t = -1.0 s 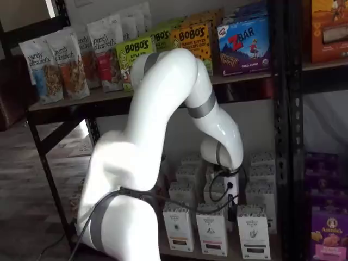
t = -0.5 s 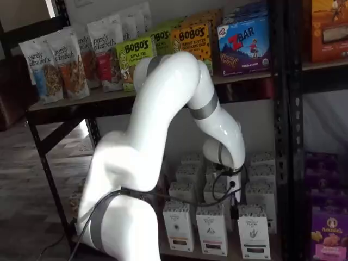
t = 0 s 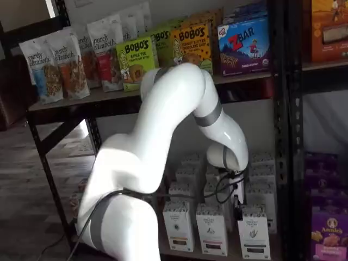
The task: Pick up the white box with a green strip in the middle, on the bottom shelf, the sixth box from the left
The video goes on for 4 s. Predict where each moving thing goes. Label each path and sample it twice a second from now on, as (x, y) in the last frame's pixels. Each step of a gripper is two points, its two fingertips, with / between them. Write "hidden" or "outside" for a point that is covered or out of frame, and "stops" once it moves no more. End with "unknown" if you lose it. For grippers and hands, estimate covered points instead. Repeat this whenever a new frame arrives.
white box with green strip: (254, 233) (254, 233) (254, 233) (254, 233) (254, 233) (254, 233) (251, 232) (238, 234) (217, 230)
gripper: (239, 218)/(240, 200) (244, 222)/(244, 203) (247, 223)/(248, 206) (248, 226)/(248, 210) (248, 225)/(248, 212) (248, 223)/(248, 212) (245, 223)/(246, 213) (232, 224)/(232, 214) (212, 222)/(214, 212)

